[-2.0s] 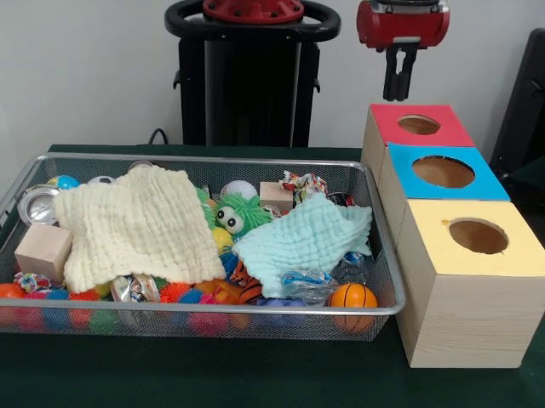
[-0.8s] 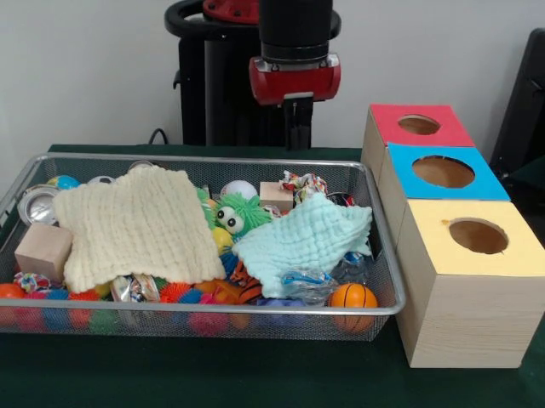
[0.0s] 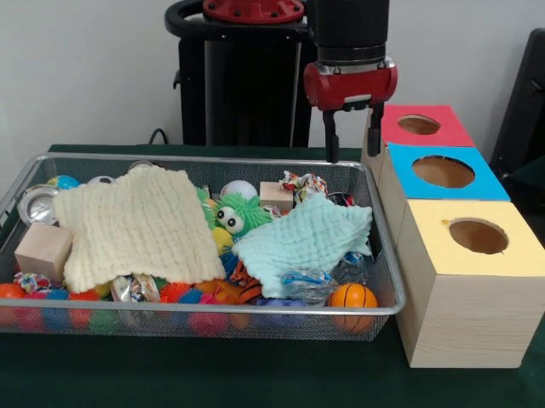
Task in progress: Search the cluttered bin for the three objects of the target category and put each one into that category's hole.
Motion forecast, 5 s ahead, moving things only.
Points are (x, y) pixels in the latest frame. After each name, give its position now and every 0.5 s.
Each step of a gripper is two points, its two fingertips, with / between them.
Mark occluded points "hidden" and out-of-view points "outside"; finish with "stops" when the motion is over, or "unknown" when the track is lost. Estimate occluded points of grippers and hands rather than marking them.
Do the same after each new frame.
gripper: (366, 155)/(338, 161) (369, 175)/(341, 181) (339, 193)/(310, 198) (317, 194)/(290, 198) (292, 182)/(266, 183) (290, 175)/(265, 175) (288, 175)/(263, 172) (290, 172)/(264, 169) (299, 166)/(270, 163) (316, 162)/(287, 159) (324, 168)/(297, 165)

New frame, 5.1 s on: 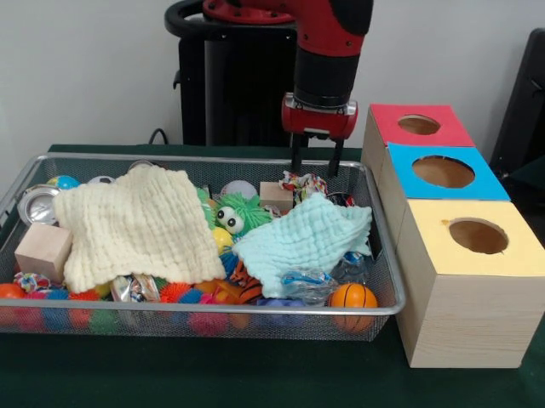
gripper: (324, 173)/(297, 170) (326, 181)/(300, 179) (321, 190)/(296, 188) (320, 195)/(301, 194) (316, 194)/(316, 194) (323, 190)/(323, 190) (342, 188)/(316, 187) (343, 186)/(317, 185) (322, 182)/(296, 182) (308, 190)/(281, 190) (301, 197)/(301, 197)

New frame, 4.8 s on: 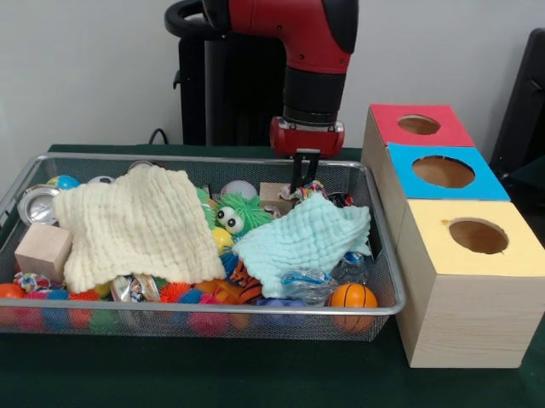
crumpled multicolored paper: (305, 196) (307, 197) (303, 175) (320, 158) (371, 157) (404, 157) (414, 164) (432, 168) (469, 167) (491, 174) (491, 191)
gripper: (299, 195)/(299, 195) (301, 197)/(301, 197) (287, 172)/(287, 172) (305, 139)/(305, 139) (368, 141)/(368, 141) (405, 141)/(405, 141) (414, 151)/(414, 151) (424, 152)/(424, 152) (461, 143)/(461, 143) (485, 150)/(485, 150) (481, 175)/(481, 175)

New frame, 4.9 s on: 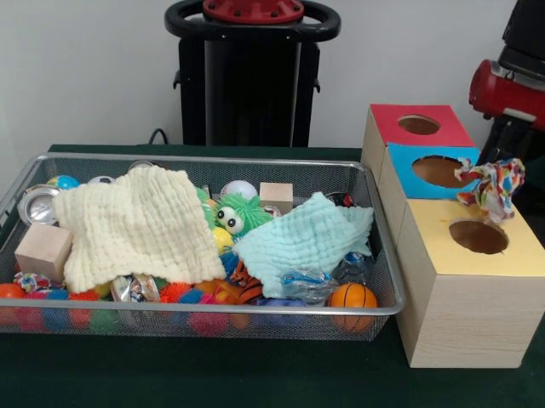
crumpled multicolored paper: (491, 189) (485, 210) (481, 226) (475, 229) (477, 233) (475, 234) hidden hidden (478, 254) (474, 252) (475, 247)
gripper: (482, 171)/(482, 171) (475, 200)/(475, 200) (470, 217)/(470, 217) (461, 229)/(461, 229) (459, 235)/(459, 235) (454, 239)/(454, 239) (444, 268)/(444, 268) (448, 287)/(448, 287) (459, 291)/(437, 282) (454, 288)/(432, 279) (463, 263)/(440, 253)

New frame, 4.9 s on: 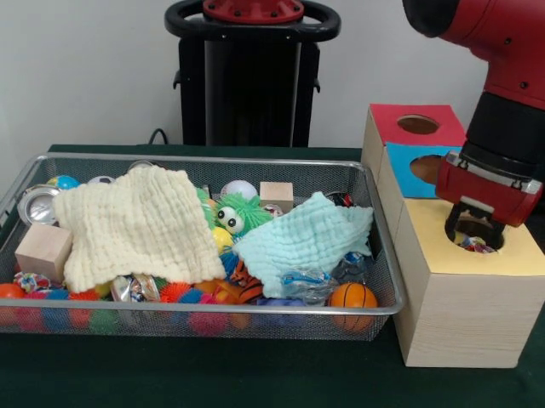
gripper: (459, 270)/(437, 261) (477, 249)/(445, 236) (470, 248)/(448, 239) (455, 230)/(455, 230) (454, 222)/(454, 222) (391, 206)/(391, 206) (343, 201)/(343, 201) (302, 213)/(302, 213) (284, 231)/(252, 222) (261, 223)/(227, 217) (232, 219)/(194, 215)

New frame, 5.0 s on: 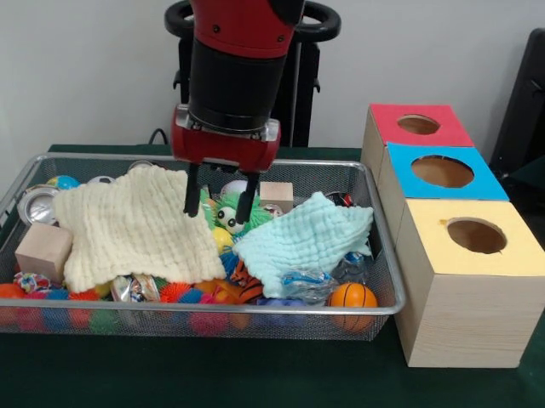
gripper: (232, 219)/(194, 215) (201, 245)/(162, 240) (177, 278)/(138, 276) (158, 291)/(120, 293) (154, 293)/(116, 299) (150, 287)/(111, 293) (129, 268)/(88, 273) (110, 272)/(67, 277) (93, 273)/(51, 276) (76, 266)/(35, 268) (69, 264)/(30, 265)

